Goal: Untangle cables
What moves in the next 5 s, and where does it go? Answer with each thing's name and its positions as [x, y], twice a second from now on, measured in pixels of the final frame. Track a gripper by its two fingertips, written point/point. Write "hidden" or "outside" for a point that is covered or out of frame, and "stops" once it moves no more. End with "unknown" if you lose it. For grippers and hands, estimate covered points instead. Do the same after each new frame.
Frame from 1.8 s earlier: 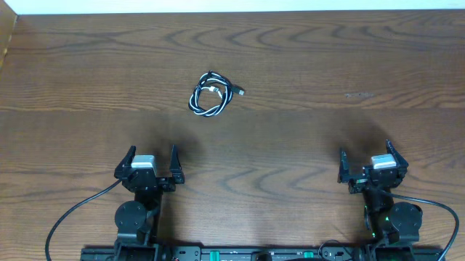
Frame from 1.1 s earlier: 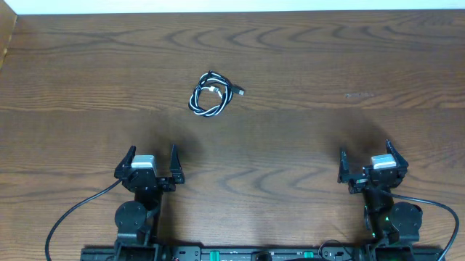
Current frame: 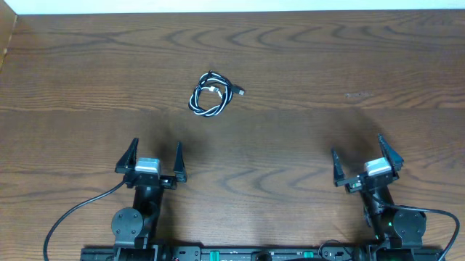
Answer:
black cable: [213, 94] [213, 94] [213, 94] [213, 94] [213, 94] [213, 94] [213, 94] [214, 91] [215, 83] [217, 76] [212, 88]
white cable: [210, 95] [210, 95] [210, 95] [210, 95] [210, 95] [210, 95] [210, 95] [211, 92] [213, 86] [215, 80] [212, 89]
robot's left gripper: [139, 139]/[179, 144] [152, 126]/[191, 140] [156, 95]/[194, 113] [162, 104]/[198, 104] [162, 108]/[197, 100] [176, 74]/[203, 71] [184, 77]/[204, 78] [191, 81]/[206, 83] [207, 84]/[208, 85] [201, 69]/[203, 69] [197, 97]/[198, 96]
robot's right gripper: [332, 150]/[374, 137] [328, 154]/[368, 135] [332, 126]/[372, 102] [329, 110]/[366, 95] [328, 106]/[364, 102] [322, 102]/[354, 97] [323, 103]/[352, 98] [321, 104]/[349, 101] [321, 103]/[349, 101] [310, 85]/[336, 82] [255, 89]/[275, 88]

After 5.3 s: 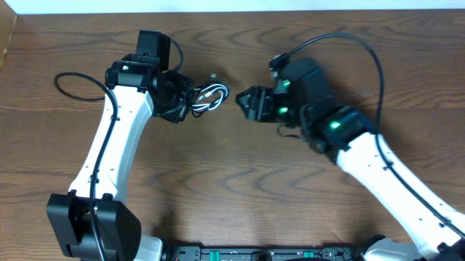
black cable: [208, 97] [204, 100] [204, 102] [221, 113] [209, 115] [213, 97] [221, 88] [221, 87] [221, 83] [223, 82] [230, 86]
white cable: [209, 98] [205, 99] [206, 99] [215, 113] [203, 102] [213, 83] [219, 80] [221, 80] [221, 78] [222, 78] [228, 83]
robot's left gripper: [192, 104]/[192, 103] [190, 109]/[190, 108] [190, 109]/[190, 108] [190, 108]/[190, 107] [185, 99]/[186, 98] [199, 79]/[200, 78] [205, 79]/[206, 78] [209, 86]/[210, 84] [210, 85]/[211, 84] [212, 86]/[212, 85] [204, 85]/[205, 84]
robot's right gripper: [236, 98]/[254, 101] [205, 102]/[221, 104] [201, 108]/[208, 110] [232, 116]/[232, 116] [271, 99]/[271, 99] [227, 103]/[249, 101] [222, 101]/[247, 104] [219, 99]/[242, 102] [223, 89]/[241, 92] [231, 88]/[233, 88] [253, 107]/[253, 107]

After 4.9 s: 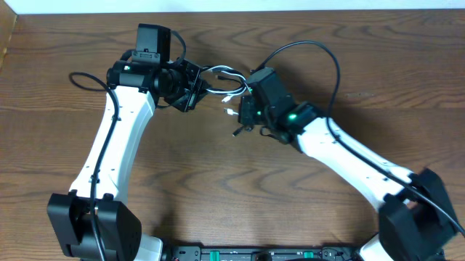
black cable: [227, 87] [240, 81] [247, 82] [260, 84] [273, 88] [247, 111] [244, 113] [244, 113] [244, 110] [244, 104] [248, 103]
white cable: [225, 83] [238, 81] [244, 80] [235, 74] [263, 79] [249, 102] [248, 103] [247, 102] [247, 98] [246, 93] [248, 91]
robot's left gripper: [207, 87]/[208, 86] [212, 78]/[213, 78] [215, 74]/[216, 75] [211, 73]/[212, 74] [232, 81]/[232, 81] [237, 83]/[237, 84] [237, 83]/[237, 84] [237, 79]/[237, 79] stops
robot's right gripper: [247, 106]/[247, 106] [268, 99]/[268, 99] [280, 89]/[280, 89] [306, 74]/[306, 74] [327, 81]/[327, 81] [318, 74]/[337, 78] [283, 71]/[293, 74] [241, 69]/[251, 75] [234, 70]/[239, 74] [233, 70]/[233, 70] [238, 73]/[238, 73]

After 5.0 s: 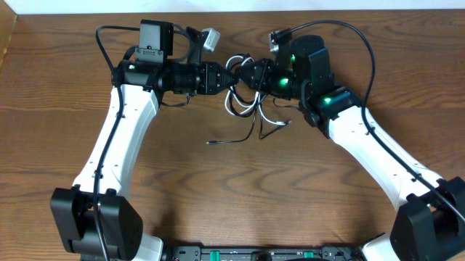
black cable: [248, 103] [258, 104] [267, 102] [267, 105] [271, 105] [273, 107] [270, 108] [270, 109] [273, 103] [275, 105] [279, 99]
white cable: [248, 91] [254, 94] [263, 89] [262, 92] [267, 92] [269, 95] [267, 98] [266, 99] [271, 94] [271, 93] [276, 89]
robot's left gripper: [236, 77]/[238, 78] [237, 72]/[241, 73] [229, 82]/[242, 83] [242, 77]/[254, 78] [254, 84]/[261, 85] [260, 85]/[265, 85] [269, 92]/[270, 93] [261, 91]/[262, 92] [267, 82]/[268, 82] [268, 77]/[268, 76] [273, 70]/[273, 69]
robot's right gripper: [238, 73]/[238, 73] [240, 78]/[240, 78] [258, 70]/[258, 70] [257, 74]/[257, 74] [261, 73]/[261, 73] [261, 73]/[261, 73] [265, 72]/[265, 72] [322, 89]/[322, 89] [276, 80]/[289, 86] [270, 74]/[276, 78] [272, 66]/[279, 71]

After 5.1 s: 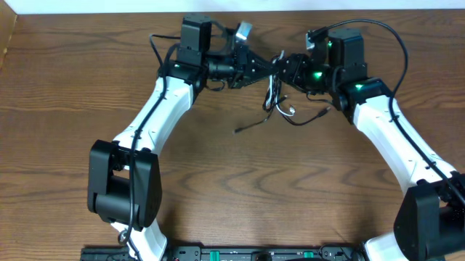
black cable: [280, 98] [281, 91] [289, 80] [295, 89] [280, 118] [255, 130] [259, 132] stops
white cable: [277, 88] [280, 84] [287, 78] [294, 89] [279, 114] [256, 123] [259, 126] stops
robot's left gripper: [277, 69]/[278, 69] [278, 69]/[278, 68] [241, 83]/[241, 82] [230, 97]/[231, 97] [224, 98]/[225, 98] [227, 107]/[228, 107] [216, 101]/[231, 103] [229, 101]/[251, 100] [247, 121]/[269, 118] [248, 110]/[268, 105] [254, 110]/[267, 108]
robot's right gripper: [270, 67]/[278, 71] [273, 73]/[273, 73] [314, 49]/[314, 49] [356, 52]/[356, 52] [366, 101]/[366, 101] [355, 111]/[368, 117] [342, 108]/[366, 117] stops

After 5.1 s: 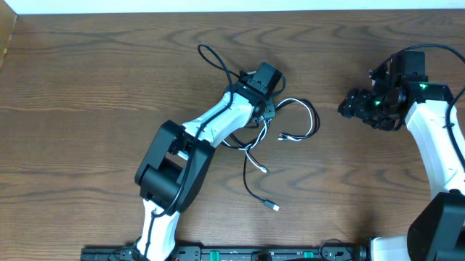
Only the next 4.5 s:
black cable: [259, 132] [251, 131] [251, 121] [252, 112] [250, 111] [248, 110] [243, 114] [241, 115] [239, 109] [234, 103]
white cable: [259, 126] [251, 123] [250, 114] [249, 106] [247, 105] [244, 103] [238, 108] [237, 109] [233, 106] [227, 103]
robot's left gripper: [253, 111]/[266, 109] [258, 113]/[259, 113] [263, 74]/[264, 74] [251, 76]/[252, 76] [247, 75]/[248, 75] [240, 74]/[241, 74] [235, 82]/[236, 82] [235, 82]/[236, 82] [231, 80]/[232, 80] [241, 88]/[242, 88]
robot's right gripper: [340, 109]/[364, 118] [338, 106]/[361, 116] [320, 89]/[337, 96] [303, 78]/[311, 76] [270, 110]/[275, 107] [269, 111]/[276, 103] [280, 94]/[288, 87] [267, 127]/[270, 123] [273, 129]/[273, 129] [264, 103]/[264, 103]

